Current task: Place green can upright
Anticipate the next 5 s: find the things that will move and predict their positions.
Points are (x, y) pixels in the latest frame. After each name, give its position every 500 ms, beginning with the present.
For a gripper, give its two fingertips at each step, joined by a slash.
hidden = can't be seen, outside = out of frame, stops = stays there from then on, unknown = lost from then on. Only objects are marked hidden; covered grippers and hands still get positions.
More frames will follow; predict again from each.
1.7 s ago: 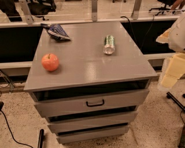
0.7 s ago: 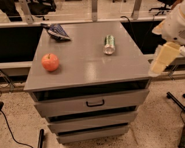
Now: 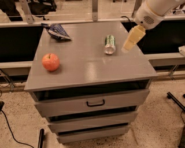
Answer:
robot gripper: (124, 51)/(135, 21) (110, 46)/(126, 23) (100, 44)/(124, 27) (94, 43)/(123, 33) (91, 42)/(123, 40) (91, 43)/(123, 41) (91, 43)/(122, 42) (90, 43)/(122, 42) (92, 42)/(123, 42) (96, 43)/(119, 42) (101, 43)/(116, 41)

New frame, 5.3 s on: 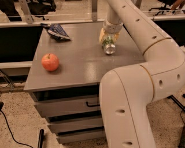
green soda can: (109, 44) (109, 43) (110, 42) (112, 40) (114, 38) (115, 36) (121, 34) (120, 33) (117, 32) (118, 33) (115, 33)
robot gripper: (101, 44)/(115, 41) (101, 41)/(114, 39) (102, 39)/(114, 37) (104, 36)/(115, 35) (105, 34)/(116, 34) (107, 31)/(114, 29) (114, 28)/(118, 25) (112, 27)/(117, 24) (110, 27)/(114, 23) (112, 28)/(117, 24) (110, 29)/(116, 23)

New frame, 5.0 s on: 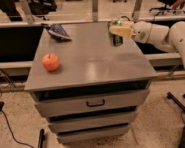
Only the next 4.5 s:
green soda can: (115, 33) (116, 34) (117, 35) (120, 38) (121, 41) (123, 46) (125, 52) (127, 53) (128, 54) (129, 55)
robot gripper: (110, 29)/(116, 23) (111, 31)/(118, 24) (113, 34)/(120, 25) (116, 37)/(123, 28) (117, 41)/(124, 31) (120, 46)/(127, 36) (122, 51)/(129, 42) (125, 55)/(132, 43) (132, 61)/(137, 41) (137, 65)/(140, 39)

